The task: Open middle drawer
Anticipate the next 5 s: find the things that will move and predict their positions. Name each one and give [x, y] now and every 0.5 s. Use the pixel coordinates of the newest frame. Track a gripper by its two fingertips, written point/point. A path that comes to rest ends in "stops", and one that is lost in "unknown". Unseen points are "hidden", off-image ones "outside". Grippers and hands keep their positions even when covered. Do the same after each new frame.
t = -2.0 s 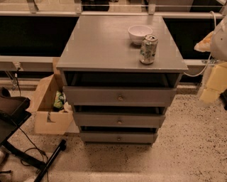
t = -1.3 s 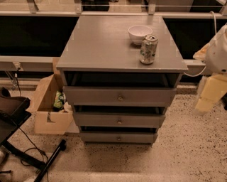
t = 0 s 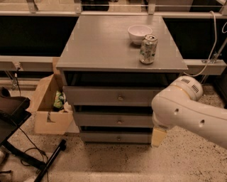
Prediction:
gray wooden drawer with knob: [119, 117] [119, 117] [119, 117] [119, 117] [119, 117] [119, 117] [119, 117] [119, 117] [119, 117] [119, 119] [119, 123]
robot gripper: [155, 146]/[155, 134] [145, 147]/[146, 134] [143, 145]/[143, 133] [139, 145]/[139, 132] [138, 145]/[138, 133] [137, 144]/[137, 132] [136, 142]/[135, 130] [135, 139]/[134, 127] [135, 135]/[134, 124] [138, 132]/[137, 128] [140, 134]/[140, 132]

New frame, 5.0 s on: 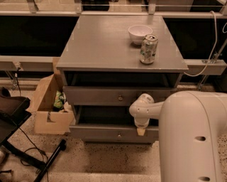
gray wooden drawer with knob: [119, 123] [119, 123] [119, 123] [119, 125] [119, 128] [119, 129] [120, 130] [119, 132] [119, 133] stops
robot gripper: [140, 134]/[140, 132] [140, 142]/[138, 129] [141, 144]/[140, 133] [143, 144]/[142, 139] [143, 145]/[143, 142] [144, 147]/[144, 144] [145, 148]/[144, 145] [147, 151]/[147, 148] [148, 153]/[148, 150] [148, 155]/[148, 152] [149, 156]/[149, 153]

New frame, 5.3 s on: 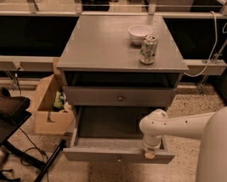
robot gripper: [149, 157]/[149, 154] [149, 166]/[148, 154] [149, 175]/[147, 154] [150, 177]/[148, 156] [151, 178]/[150, 160] [153, 171]/[152, 164] [153, 168]/[152, 165] [152, 172]/[151, 163] [151, 181]/[150, 160] stops

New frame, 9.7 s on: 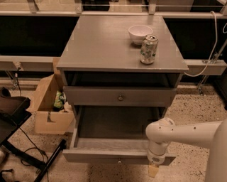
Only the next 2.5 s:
robot gripper: [152, 177]/[151, 161] [153, 170]/[152, 164] [153, 168]/[152, 165] [153, 168]/[152, 165] [153, 169]/[152, 164] [153, 170]/[152, 164]

